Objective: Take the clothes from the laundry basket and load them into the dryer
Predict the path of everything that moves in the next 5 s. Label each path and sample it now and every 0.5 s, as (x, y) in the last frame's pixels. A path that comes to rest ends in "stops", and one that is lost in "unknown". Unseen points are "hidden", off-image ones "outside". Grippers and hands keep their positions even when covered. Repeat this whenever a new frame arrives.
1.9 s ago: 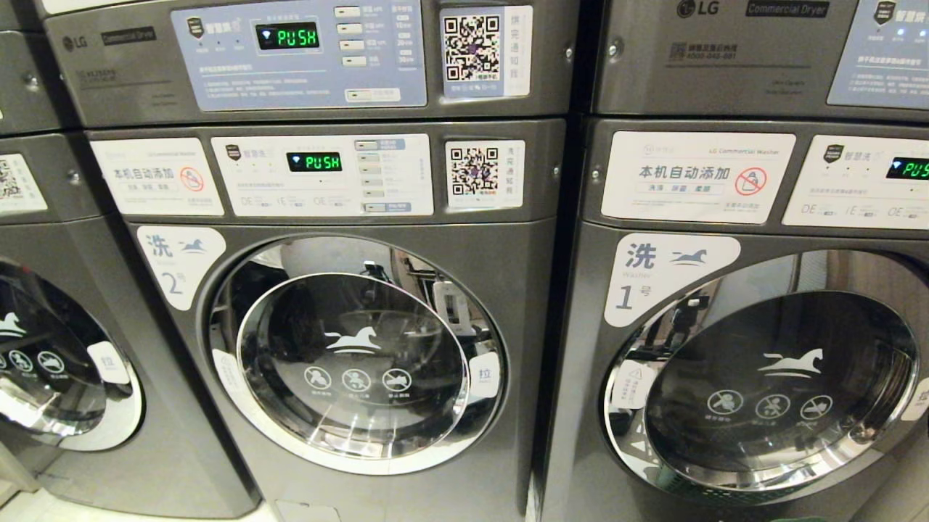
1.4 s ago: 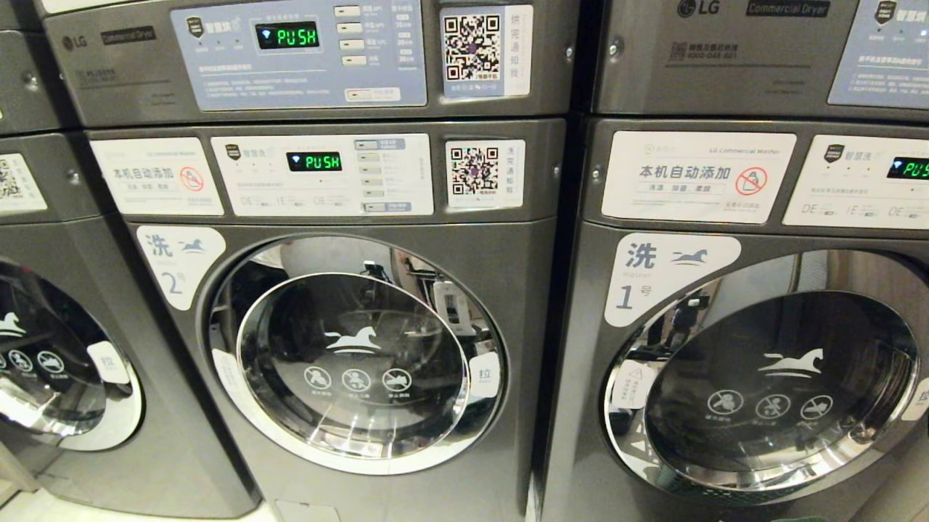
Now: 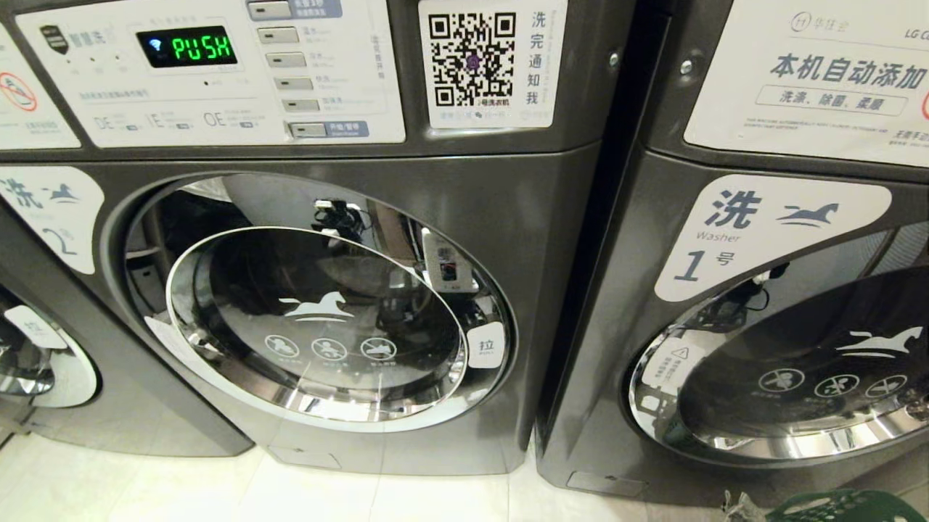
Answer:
olive green trousers: (746, 510) (755, 508) (763, 505) (772, 503) (784, 504) (794, 505) stops

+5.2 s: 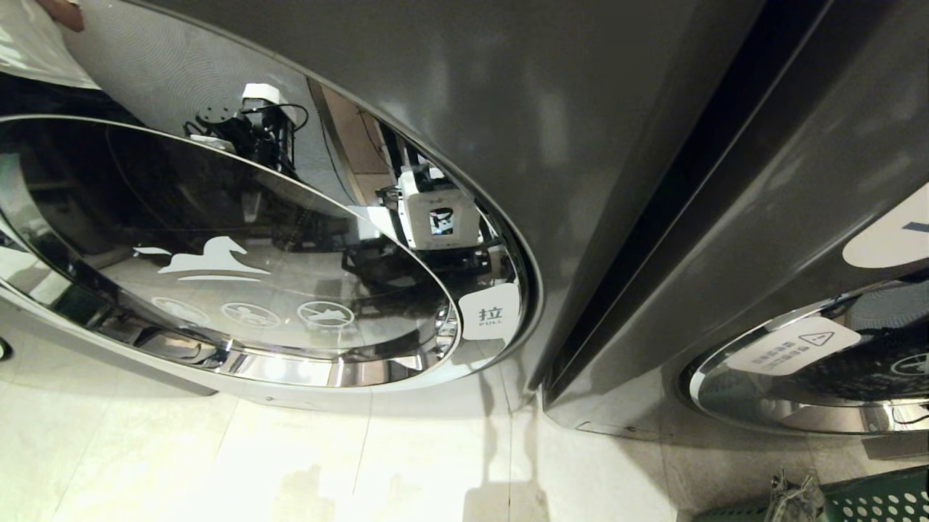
olive green trousers: (794, 505) (794, 505) (794, 505) (794, 505) (794, 505) (795, 504) (804, 499) (815, 492) (827, 486) (836, 484) (840, 484)

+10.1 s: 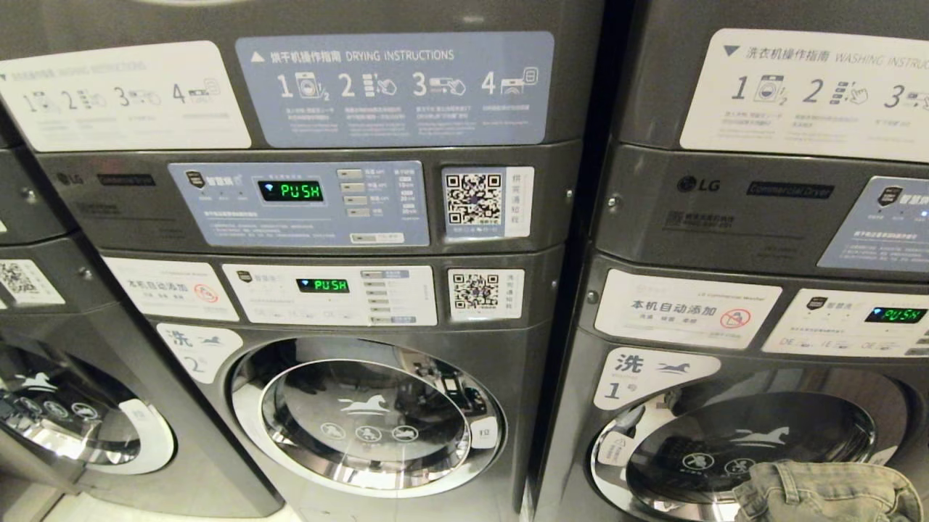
olive green trousers: (830, 493) (830, 493) (830, 493) (830, 493) (830, 493) (827, 495) (823, 496) (815, 496) (808, 498) (802, 499) (797, 501)

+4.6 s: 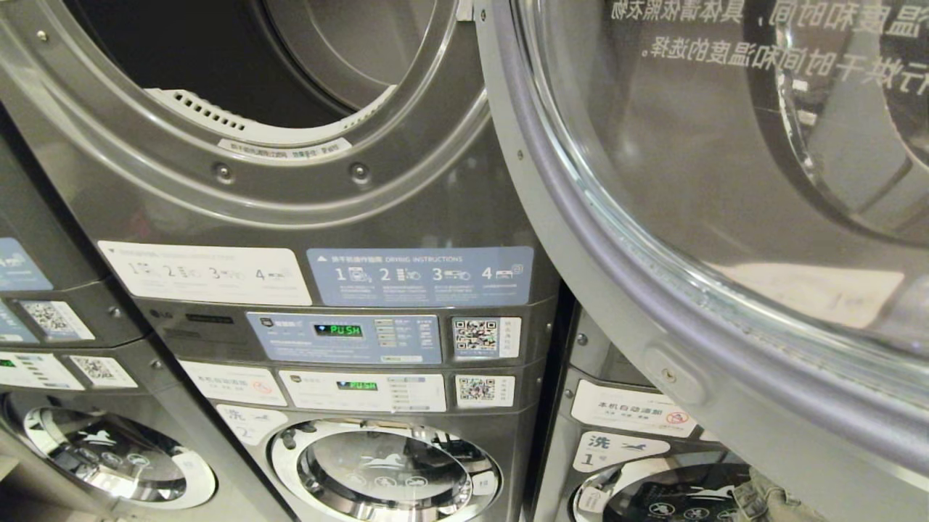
olive green trousers: (801, 499) (796, 502) (792, 503) (800, 501) (815, 498) (829, 495) stops

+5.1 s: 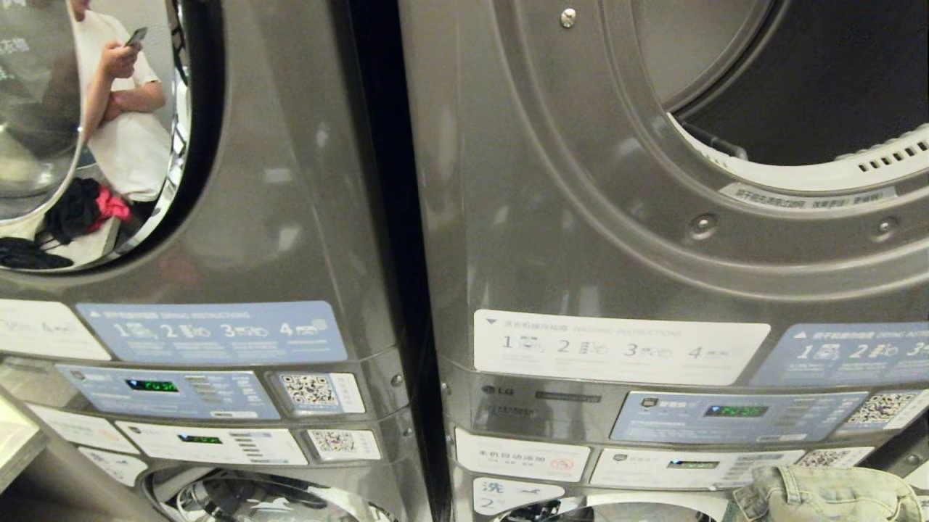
olive green trousers: (829, 496) (842, 501) (856, 486) (888, 410) (872, 178) (808, 103) (772, 114) (753, 127) (735, 141) stops

